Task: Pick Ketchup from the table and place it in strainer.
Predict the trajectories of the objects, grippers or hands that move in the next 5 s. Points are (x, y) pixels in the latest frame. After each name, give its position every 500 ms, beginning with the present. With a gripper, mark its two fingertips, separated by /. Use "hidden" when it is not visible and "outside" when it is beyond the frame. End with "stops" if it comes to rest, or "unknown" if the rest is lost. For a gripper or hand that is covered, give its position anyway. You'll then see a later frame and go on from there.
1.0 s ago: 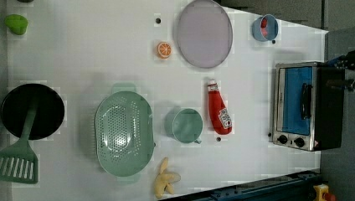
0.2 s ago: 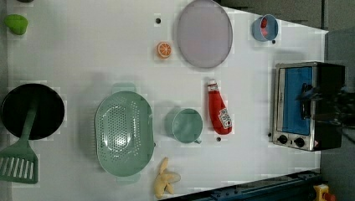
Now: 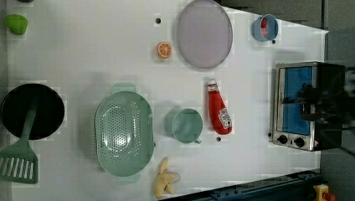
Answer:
red ketchup bottle: (219, 110) (219, 110) (219, 110) (219, 108) (218, 105) (230, 106) (259, 101) (233, 107) (188, 118) (148, 125) (128, 132)
robot gripper: (282, 100)/(302, 117) (247, 110)/(268, 113) (227, 112)/(247, 112) (215, 116)/(234, 115) (212, 114)/(228, 113) (224, 115)/(239, 114) (252, 112)/(267, 115) (225, 120)/(240, 124) (179, 131)/(194, 136) (138, 138)/(155, 141) (126, 140)/(149, 142)

